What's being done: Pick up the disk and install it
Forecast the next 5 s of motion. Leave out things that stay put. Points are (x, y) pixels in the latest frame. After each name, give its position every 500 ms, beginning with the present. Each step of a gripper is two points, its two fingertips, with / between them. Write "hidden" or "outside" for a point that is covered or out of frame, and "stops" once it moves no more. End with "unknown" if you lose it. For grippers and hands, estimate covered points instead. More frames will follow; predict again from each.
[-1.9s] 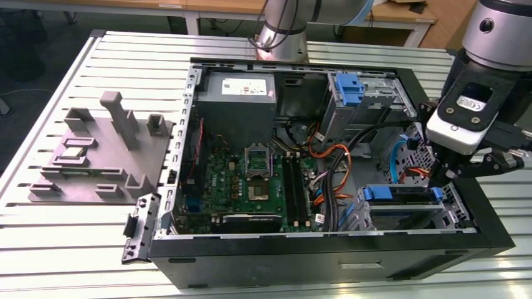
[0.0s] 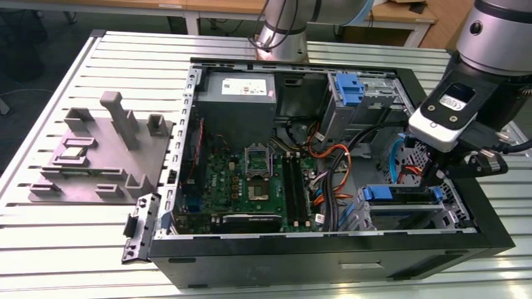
gripper: (435, 182)/(433, 178) (433, 183)/(431, 179) (433, 183)/(430, 180) (432, 182)/(429, 178) (429, 179)/(427, 175) (428, 177)/(426, 173) stops

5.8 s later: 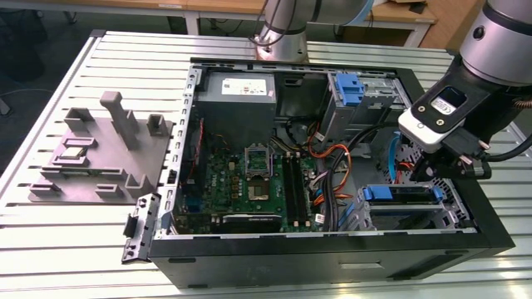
gripper: (425, 177)/(424, 173) (426, 178)/(424, 174) (426, 179)/(424, 174) (428, 183)/(426, 179) (428, 184)/(426, 179) (428, 184)/(426, 179) (428, 184)/(426, 180) stops

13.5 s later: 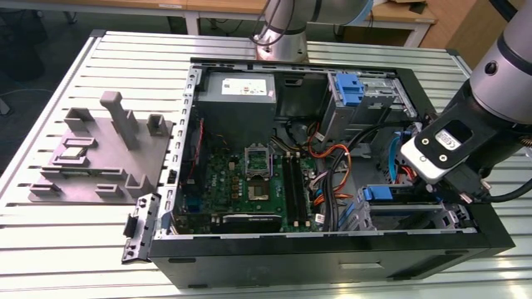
gripper: (425, 190)/(424, 186) (427, 192)/(424, 182) (431, 188)/(428, 179) (432, 187)/(429, 178) (431, 182)/(431, 182) (430, 182)/(430, 182) (430, 182)/(430, 182) (430, 182)/(430, 182) (425, 183)/(425, 182) (423, 182)/(423, 182) (416, 183)/(416, 182)

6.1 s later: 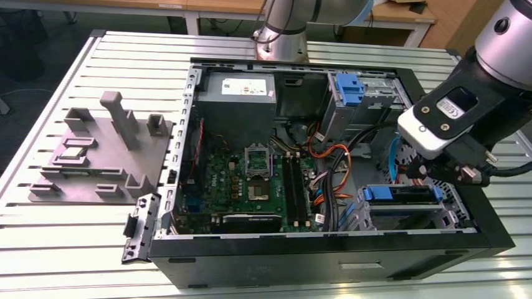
gripper: (417, 174)/(417, 174) (421, 168)/(421, 167) (423, 162)/(423, 162) (421, 156)/(421, 156) (417, 148)/(417, 148) (415, 140)/(415, 140) (413, 135)/(413, 135) (411, 132)/(411, 132) stops

